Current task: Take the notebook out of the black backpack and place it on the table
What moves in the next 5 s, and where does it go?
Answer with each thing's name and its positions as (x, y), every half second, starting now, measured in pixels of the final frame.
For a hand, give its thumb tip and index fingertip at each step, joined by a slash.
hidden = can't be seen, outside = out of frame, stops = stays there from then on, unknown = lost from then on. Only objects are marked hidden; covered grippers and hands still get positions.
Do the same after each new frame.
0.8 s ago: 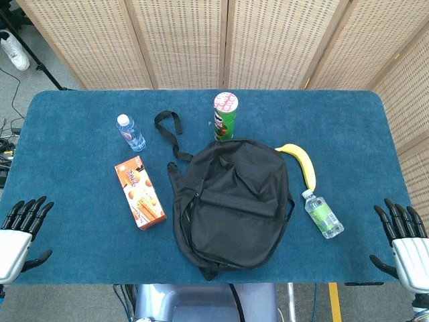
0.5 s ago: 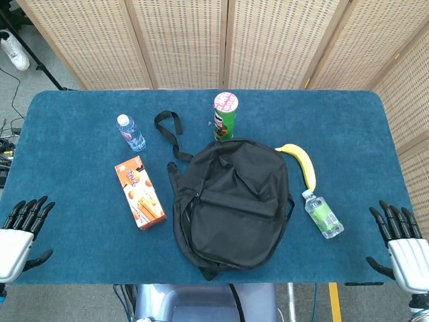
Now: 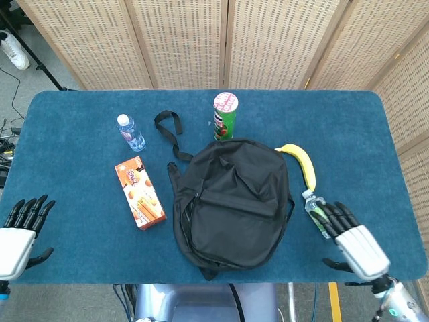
left robot hand: (52, 249)/(54, 201) (49, 248)/(48, 199) (46, 248)/(44, 199) (48, 250)/(48, 200) (63, 248)/(67, 200) (122, 252)/(142, 211) (167, 258)/(193, 225) (200, 248)/(224, 223) (219, 241)/(242, 218) (223, 242)/(247, 214) (228, 237)/(250, 210)
right robot hand: (323, 260)/(310, 213) (291, 269)/(261, 233) (273, 267)/(254, 243) (259, 256)/(250, 241) (249, 229)/(241, 212) (240, 201)/(234, 179) (246, 189)/(241, 167) (245, 188)/(239, 165) (246, 185)/(241, 161) (245, 185)/(240, 161) (243, 186)/(238, 162)

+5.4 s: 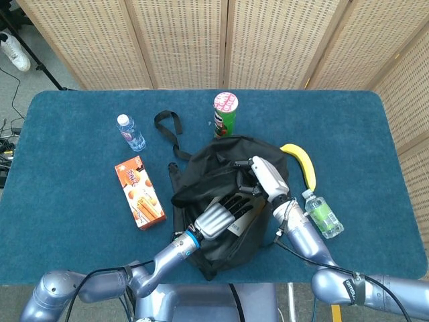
white notebook with yellow spine: (238, 204) (236, 202) (232, 201) (219, 204) (190, 196) (141, 175) (80, 162) (68, 199) (66, 217) (88, 233) (92, 237)
left robot hand: (232, 231)/(253, 207) (234, 229)/(252, 211) (230, 226)/(243, 215) (214, 223)/(225, 216) (175, 204)/(189, 198) (126, 177)/(141, 171) (82, 172)/(95, 164) (72, 205)/(85, 199) (72, 226)/(78, 177) (62, 211)/(61, 162) (51, 222)/(47, 176)
right robot hand: (241, 188)/(235, 164) (242, 184)/(237, 159) (251, 179)/(247, 154) (268, 173)/(266, 150) (282, 177)/(280, 155) (277, 193)/(273, 174) (271, 211)/(263, 196) (266, 227)/(259, 213) (276, 221)/(258, 197) (327, 197)/(299, 167) (363, 200)/(354, 159)

